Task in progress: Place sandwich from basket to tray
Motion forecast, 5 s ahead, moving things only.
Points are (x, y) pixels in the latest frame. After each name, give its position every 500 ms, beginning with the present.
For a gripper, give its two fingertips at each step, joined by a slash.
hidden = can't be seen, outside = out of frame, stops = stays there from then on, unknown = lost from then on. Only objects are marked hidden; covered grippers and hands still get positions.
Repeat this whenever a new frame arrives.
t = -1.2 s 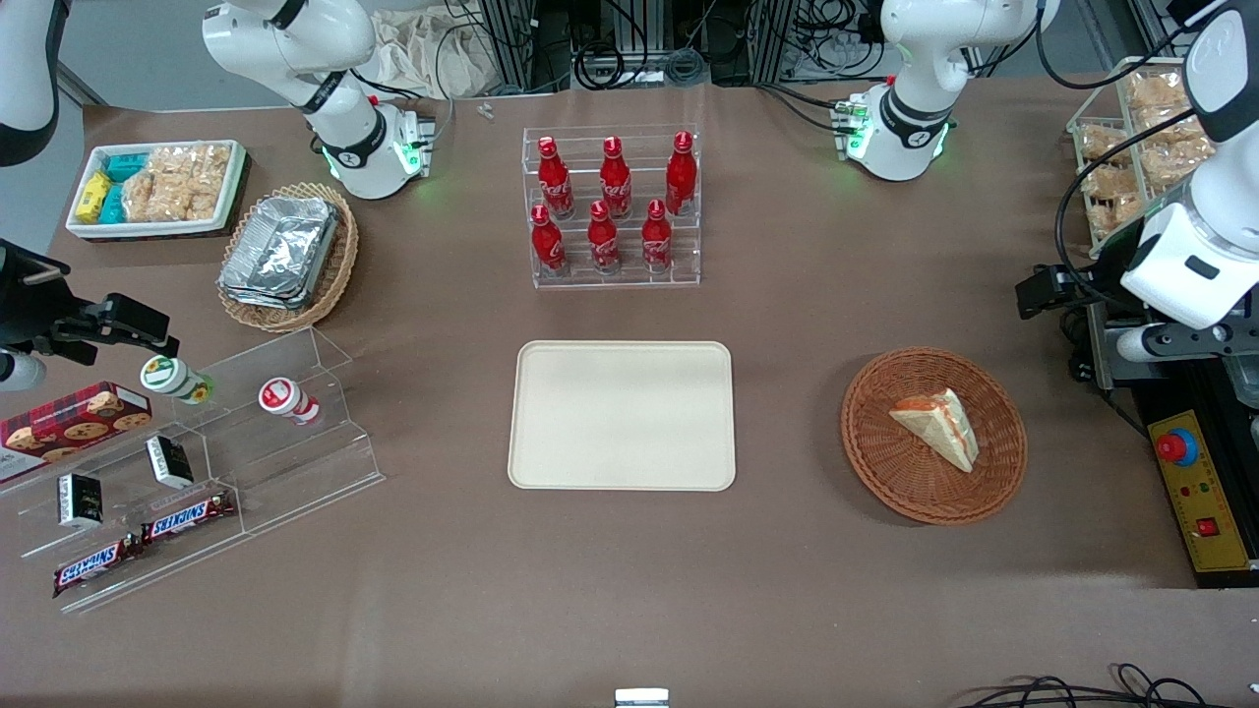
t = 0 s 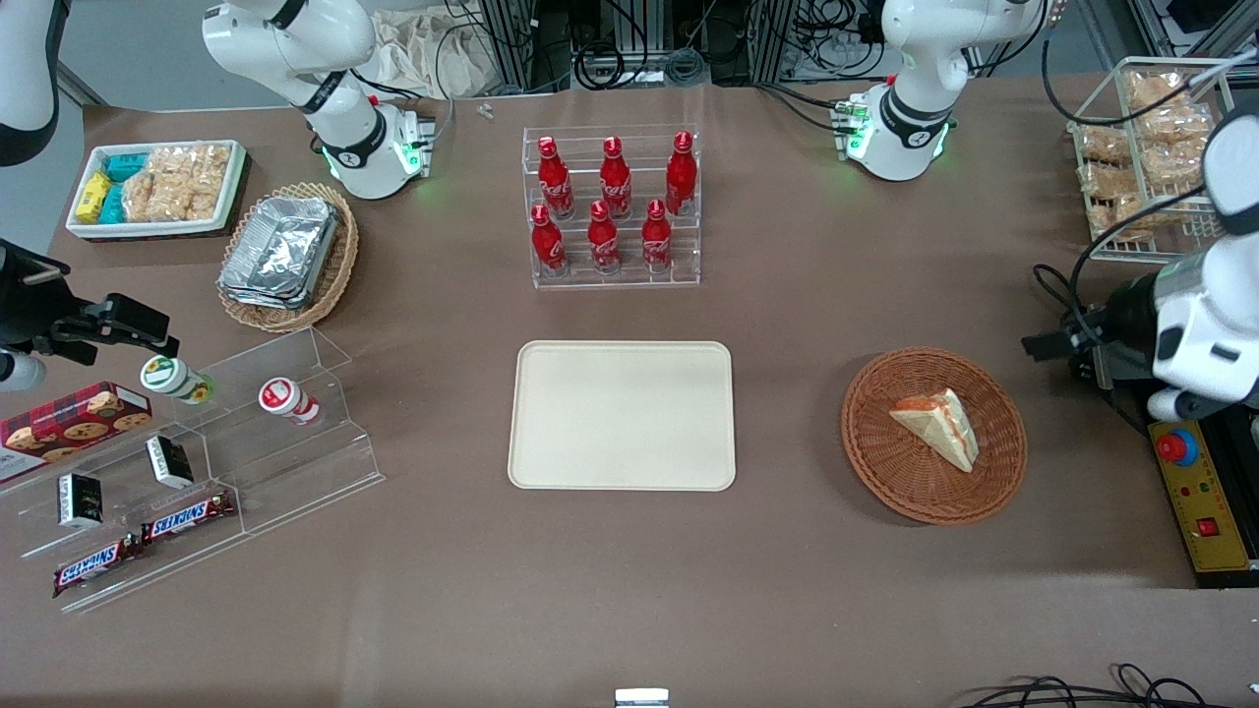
triangular sandwich: (940, 427) (940, 427) (942, 421) (948, 400) (955, 380) (807, 355) (741, 379) (712, 407) stops
right gripper: (1086, 348)/(1094, 374) (1009, 389)/(1005, 412) (954, 413)/(941, 434) (959, 391)/(945, 410) (965, 368)/(949, 386) (818, 354)/(796, 358) (752, 381)/(729, 381) (725, 408)/(699, 408) (754, 394)/(719, 393) (876, 345)/(842, 343) (965, 294)/(949, 304)

